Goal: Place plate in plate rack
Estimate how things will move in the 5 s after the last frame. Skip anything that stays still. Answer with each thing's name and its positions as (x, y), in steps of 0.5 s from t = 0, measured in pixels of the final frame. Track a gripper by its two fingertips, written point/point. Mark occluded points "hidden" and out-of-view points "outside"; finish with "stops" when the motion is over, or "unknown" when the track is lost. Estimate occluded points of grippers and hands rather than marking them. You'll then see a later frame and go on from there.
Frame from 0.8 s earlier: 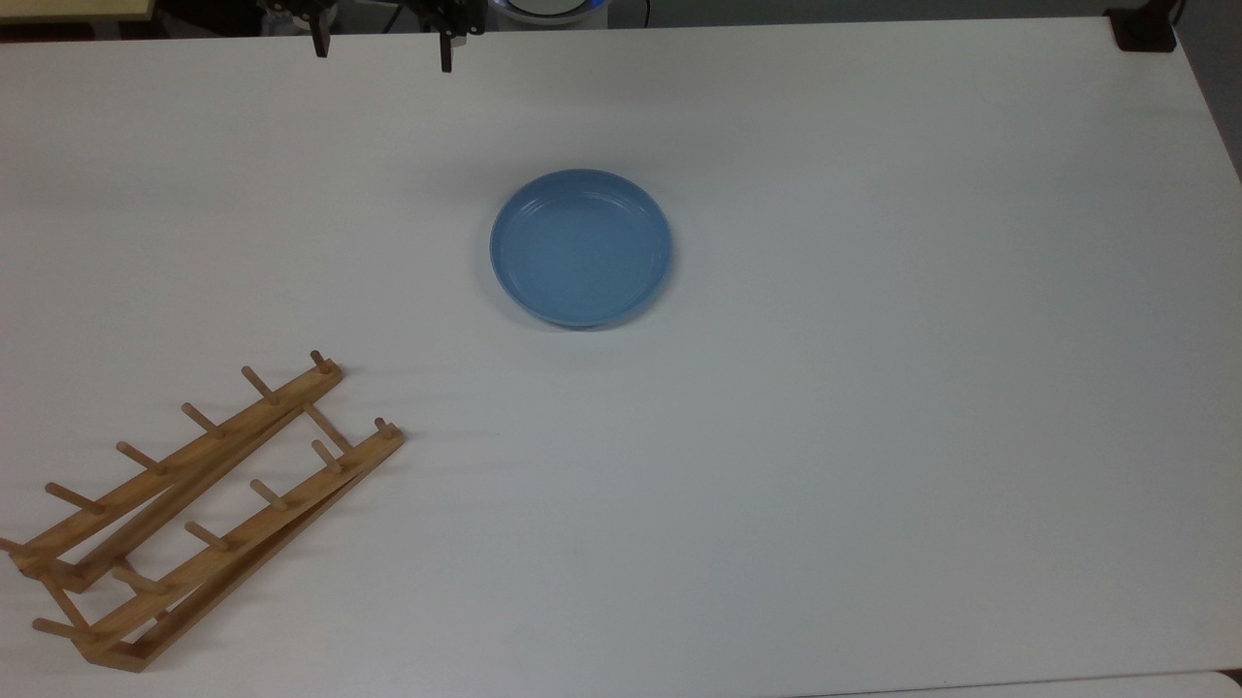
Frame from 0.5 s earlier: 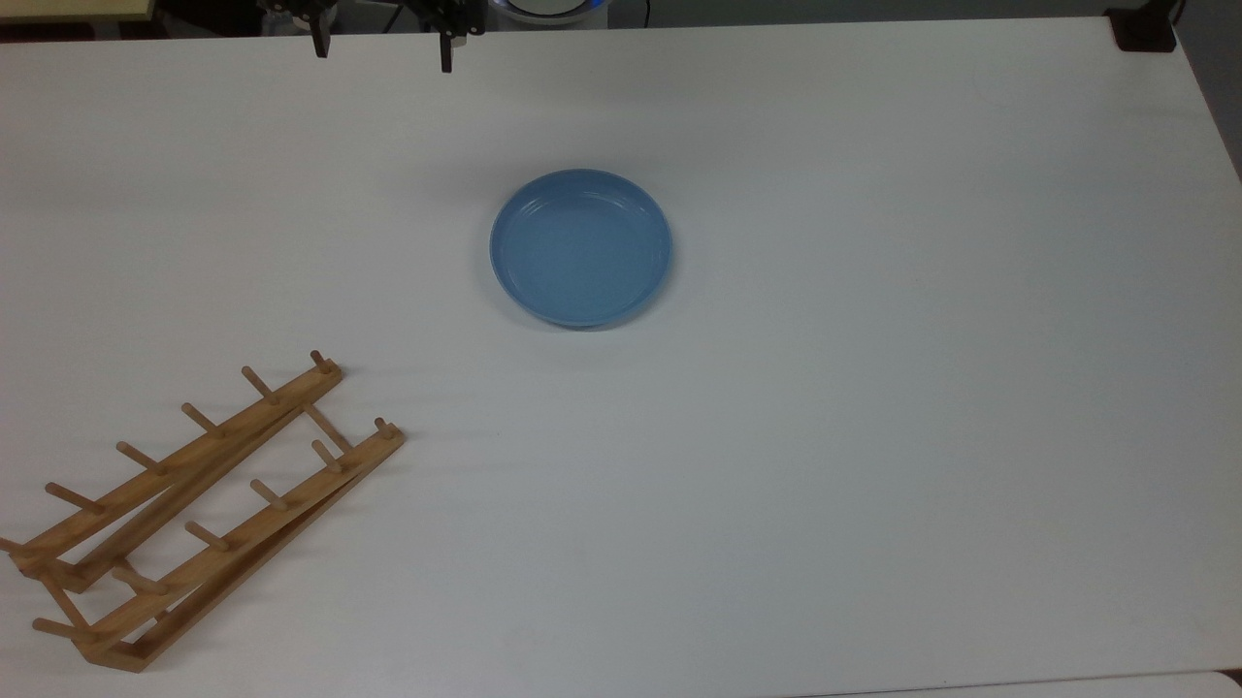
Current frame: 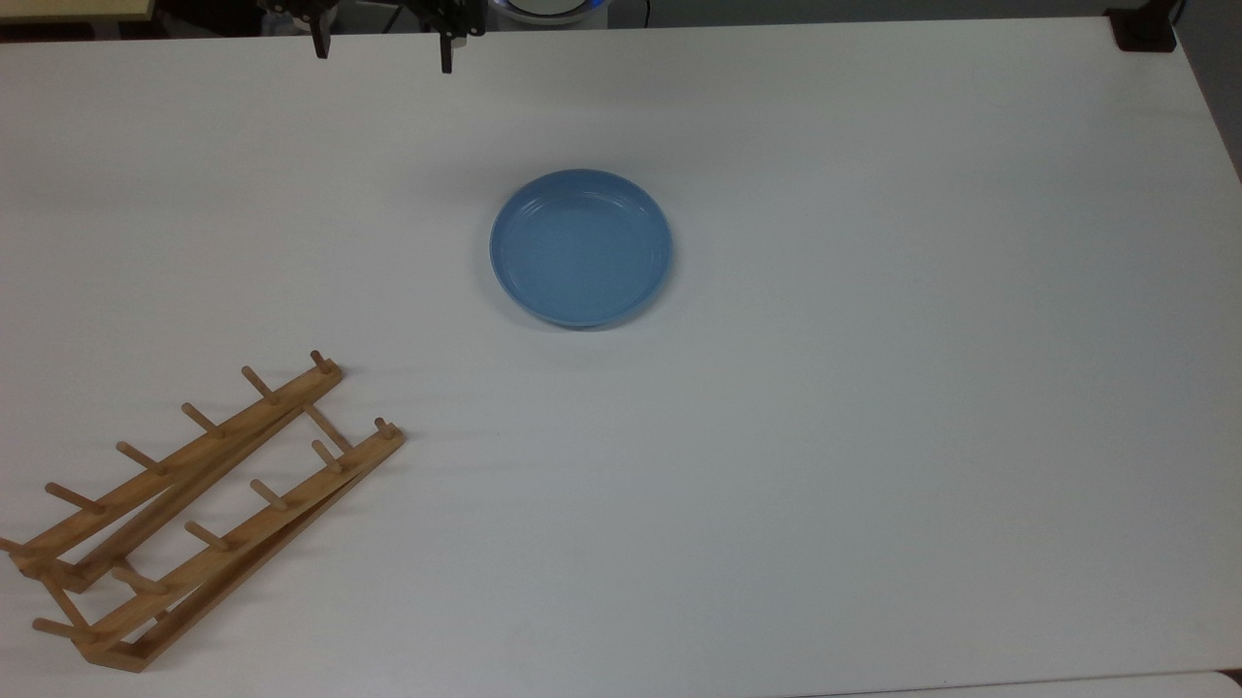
blue plate: (580, 248) (580, 248) (580, 248) (580, 248) (580, 248) (578, 251) (553, 273) (497, 296) (398, 326) (253, 375) (131, 409)
gripper: (330, 55)/(442, 67) (339, 66)/(449, 77) (377, 156)/(475, 147) (448, 249)/(520, 234) (470, 269)/(514, 259) (485, 279)/(501, 275) (469, 289)/(472, 289) (398, 290)/(401, 290) (275, 289)/(280, 290) (98, 301)/(103, 303) (8, 327)/(13, 329)

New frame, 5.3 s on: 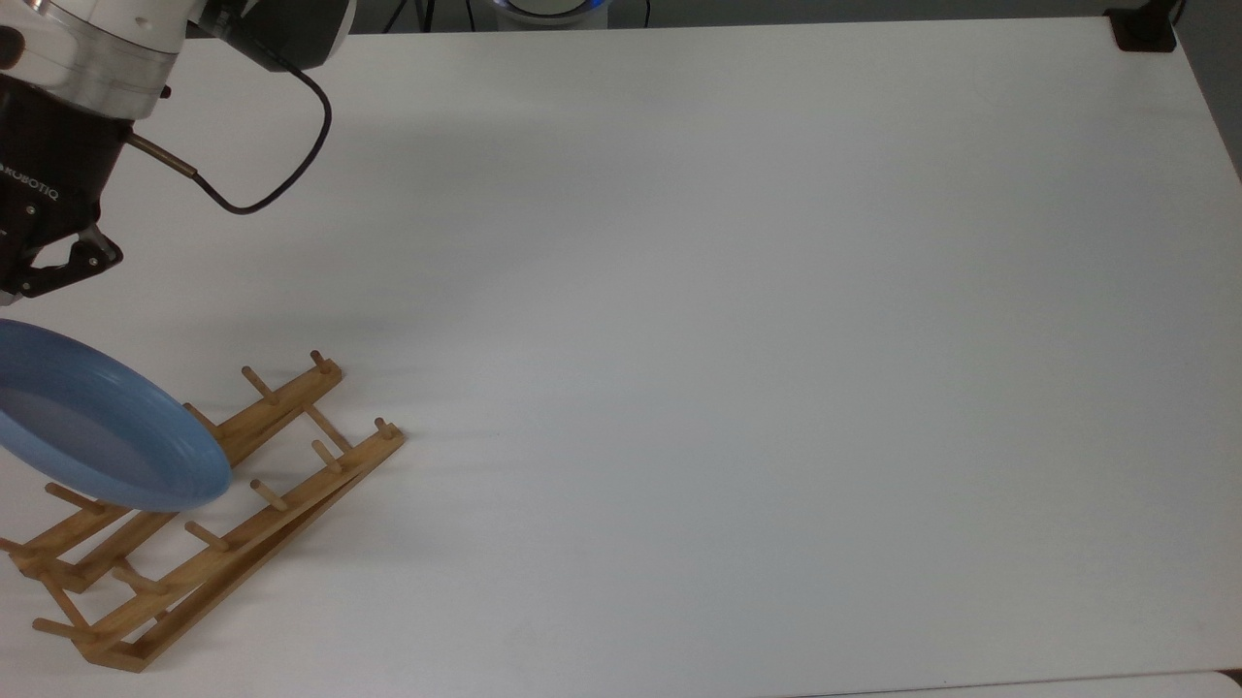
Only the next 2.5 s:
blue plate: (81, 415) (121, 445) (145, 458) (175, 463) stops
gripper: outside (9, 365)/(14, 367) (30, 382)/(35, 385) (26, 376)/(87, 406) (33, 349)/(154, 409) (229, 273)/(331, 327)

